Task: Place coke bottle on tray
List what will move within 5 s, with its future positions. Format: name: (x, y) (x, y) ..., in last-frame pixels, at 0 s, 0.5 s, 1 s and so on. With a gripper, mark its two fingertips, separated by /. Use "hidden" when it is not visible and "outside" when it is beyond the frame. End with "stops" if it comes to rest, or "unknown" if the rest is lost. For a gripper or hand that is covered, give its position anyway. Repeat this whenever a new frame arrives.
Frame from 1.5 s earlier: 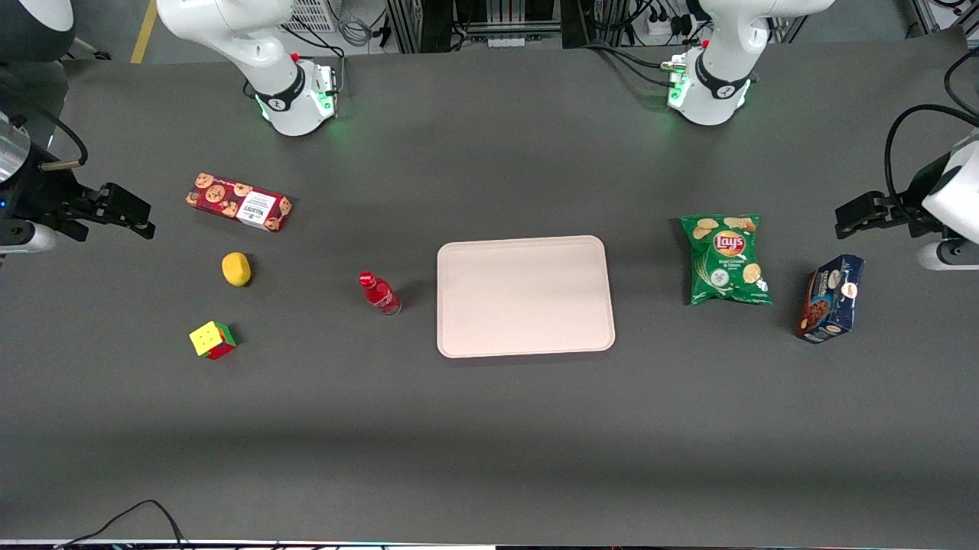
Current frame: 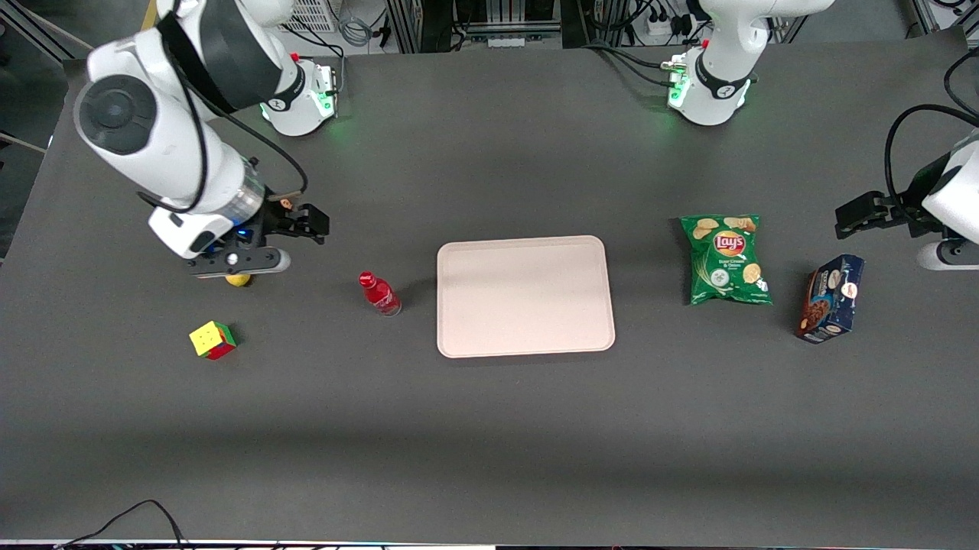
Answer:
red coke bottle: (379, 293) (379, 293) (379, 293) (379, 293) (379, 293) (379, 293) (377, 291) (364, 280) (361, 269) (397, 265) (434, 269)
gripper: (264, 242)/(318, 238) (317, 258)/(365, 253) (338, 270)/(382, 265) (342, 283)/(386, 278) (346, 287)/(388, 282) (353, 286)/(388, 282) (362, 286)/(383, 283) (358, 283)/(375, 281) (326, 243)/(346, 242) (330, 230)/(352, 228) (420, 246)/(441, 245)

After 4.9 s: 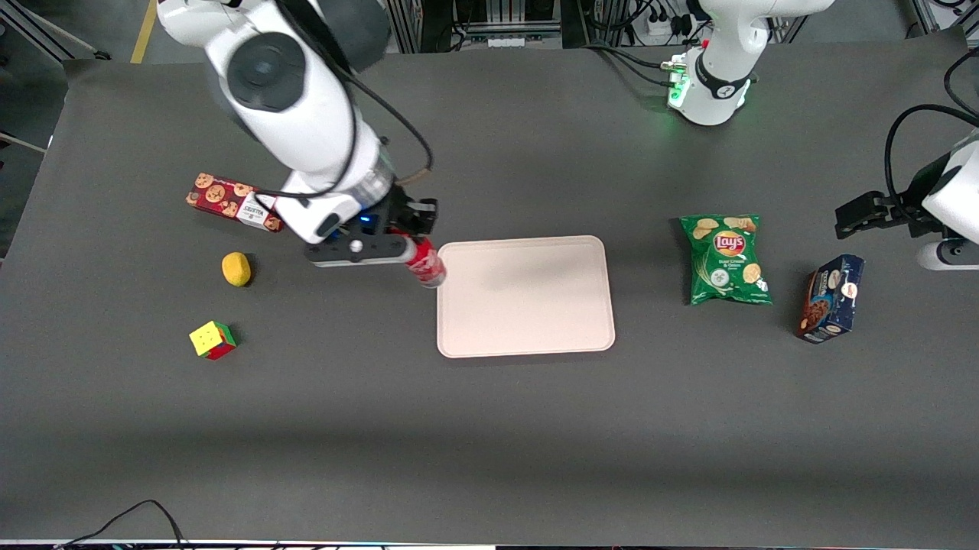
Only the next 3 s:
red coke bottle: (424, 261) (460, 292) (461, 297) stops
gripper: (400, 240)/(420, 239) (447, 281)/(465, 282) (449, 291)/(467, 292) (450, 292)/(467, 293) (437, 293)/(479, 299) (341, 271)/(395, 277) (176, 239)/(233, 237)

